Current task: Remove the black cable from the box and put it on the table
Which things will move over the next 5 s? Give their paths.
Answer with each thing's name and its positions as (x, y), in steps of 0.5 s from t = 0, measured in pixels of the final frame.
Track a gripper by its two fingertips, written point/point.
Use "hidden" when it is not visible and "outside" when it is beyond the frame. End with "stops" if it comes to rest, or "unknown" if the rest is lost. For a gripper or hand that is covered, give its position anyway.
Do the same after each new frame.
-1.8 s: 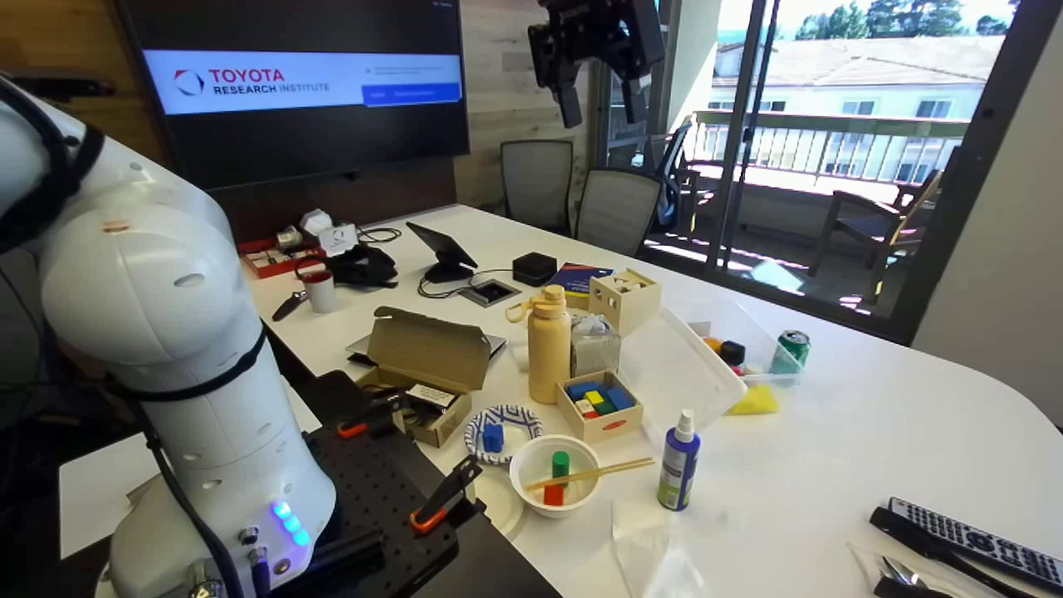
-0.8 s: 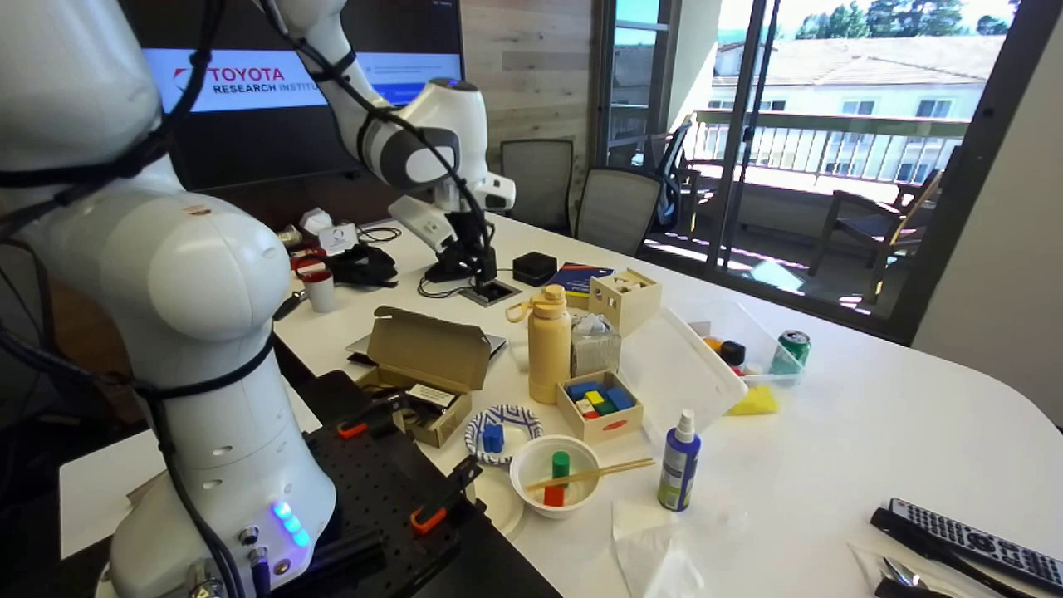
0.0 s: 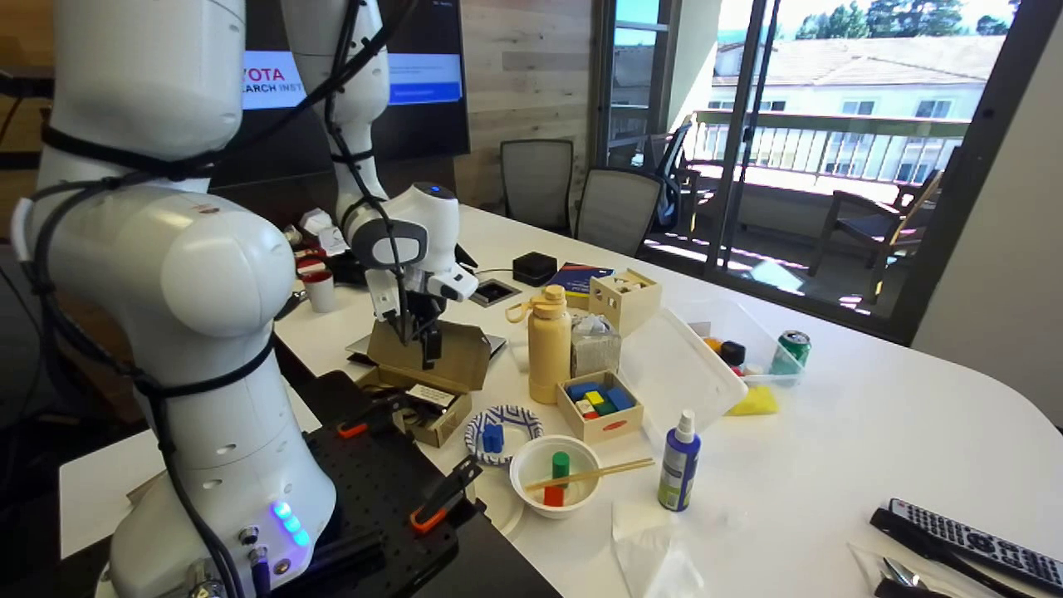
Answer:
black cable with power adapter: (414, 400) (414, 400) (414, 400) (415, 400) (417, 398) (416, 396) (416, 395) (423, 397) (430, 387) (437, 372) (456, 330)
gripper: (430, 366)/(419, 340) (421, 382)/(413, 354) (408, 402)/(402, 372) (419, 413)/(408, 385) (427, 409)/(412, 381) (421, 408)/(406, 385) (407, 400)/(402, 391) (408, 399)/(408, 399) (422, 383)/(422, 383) (429, 338)/(429, 338) (438, 275)/(438, 275)

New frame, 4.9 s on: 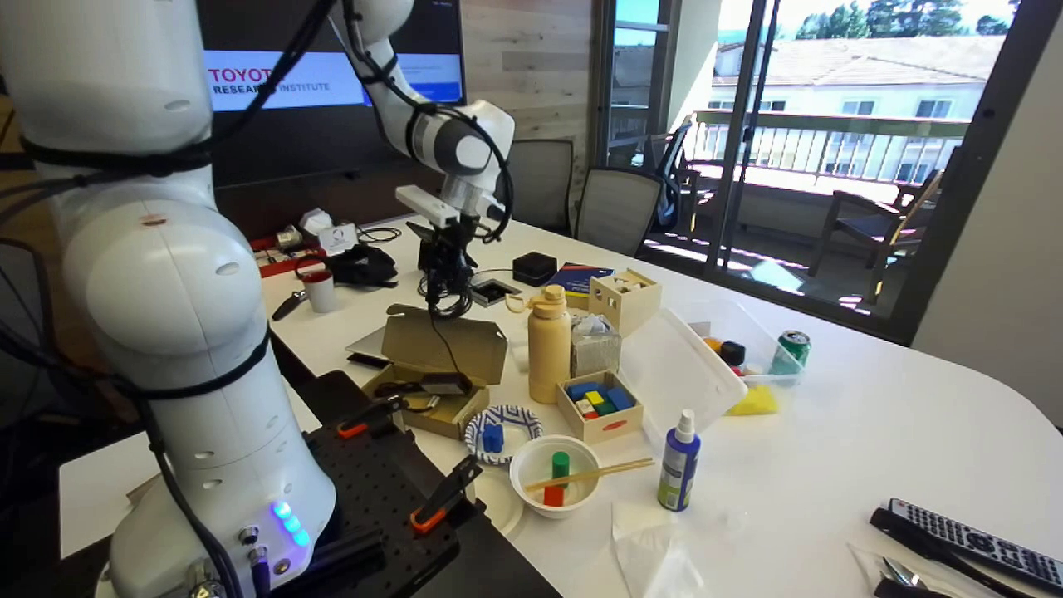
black cable with power adapter: (445, 346) (484, 286) (503, 238) (512, 183) (532, 162) (547, 181) (565, 206) (558, 230) (566, 251) (564, 277) (562, 300)
gripper: (433, 296)/(433, 296) (473, 214)/(473, 214) (491, 147)/(491, 147) (501, 100)/(501, 100) (521, 64)/(521, 64) (544, 116)/(544, 116) (557, 140)/(557, 140) (550, 172)/(550, 172) (558, 197)/(558, 197) (563, 238)/(563, 238) (565, 271)/(565, 271)

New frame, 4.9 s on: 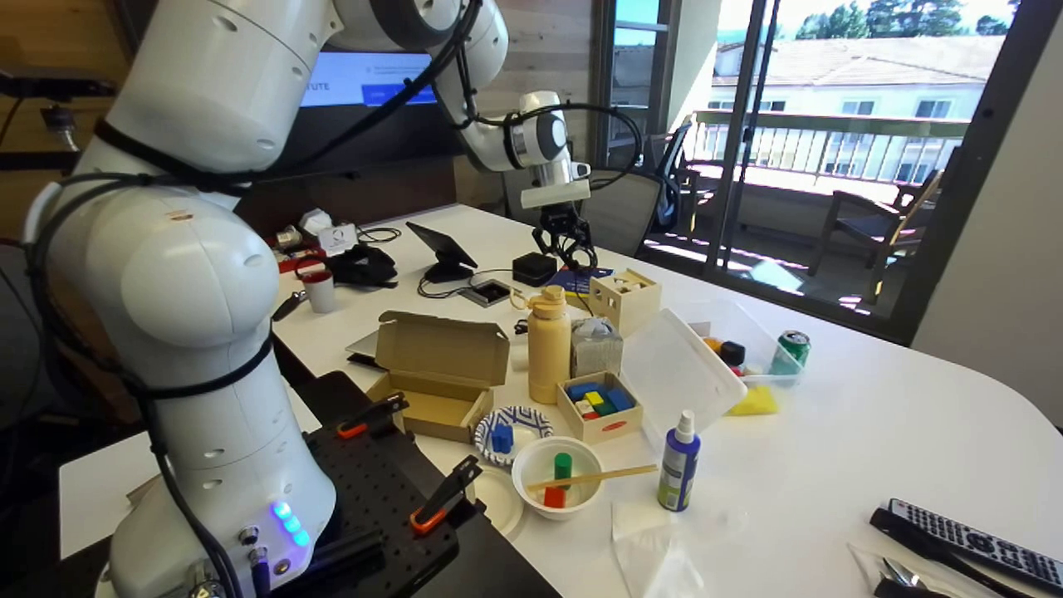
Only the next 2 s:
black cable with power adapter: (563, 296) (558, 311) (553, 321) (550, 326) (546, 332)
gripper: (567, 263)/(567, 263) (557, 286)/(557, 286) (555, 300)/(555, 300) (552, 314)/(545, 314) (557, 293)/(531, 294)

